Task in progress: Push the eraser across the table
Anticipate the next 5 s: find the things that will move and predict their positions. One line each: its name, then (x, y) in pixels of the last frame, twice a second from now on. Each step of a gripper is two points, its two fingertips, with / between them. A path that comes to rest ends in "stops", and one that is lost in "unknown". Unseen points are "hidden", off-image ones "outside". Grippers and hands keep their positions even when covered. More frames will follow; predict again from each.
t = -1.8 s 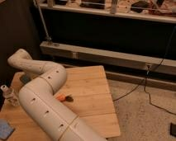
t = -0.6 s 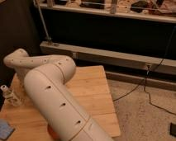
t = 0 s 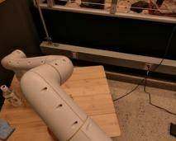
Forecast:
robot's right gripper: (28, 88)/(36, 87) (31, 85)/(39, 85) (32, 85)/(40, 84) (34, 83)/(41, 82) (36, 82)/(43, 81) (39, 81)/(45, 80) (42, 65)/(43, 65) (32, 70)/(43, 69) (27, 71)/(42, 70) (25, 75)/(41, 74) (29, 80)/(45, 79)

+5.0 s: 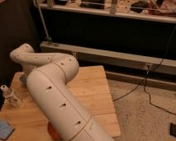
robot's right gripper: (29, 80)/(45, 79) (32, 79)/(47, 79) (32, 80)/(46, 79) (36, 80)/(40, 80) (36, 80)/(39, 80) (37, 79)/(40, 79) (39, 79)/(42, 79) (40, 76)/(43, 77) (40, 76)/(43, 77) (38, 78)/(41, 78) (38, 77)/(41, 78)

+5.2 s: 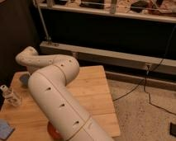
robot's right gripper: (39, 77)/(41, 78) (36, 75)/(39, 75) (29, 76)/(32, 75) (23, 86)/(33, 79) (19, 96)/(25, 93) (27, 90)/(28, 90) (27, 85)/(28, 84) (32, 86)/(33, 85) (33, 81)/(33, 80) (35, 79)/(36, 78) (40, 77)/(40, 76)

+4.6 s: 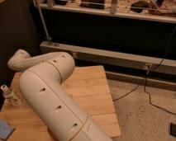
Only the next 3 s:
black and white eraser: hidden hidden hidden hidden (37, 74) hidden (49, 65)
robot's right gripper: (36, 78)/(37, 78) (40, 77)/(41, 76) (39, 77)/(39, 76) (36, 77)/(37, 76) (36, 76)/(36, 76) (41, 71)/(42, 70) (46, 72)/(47, 71)

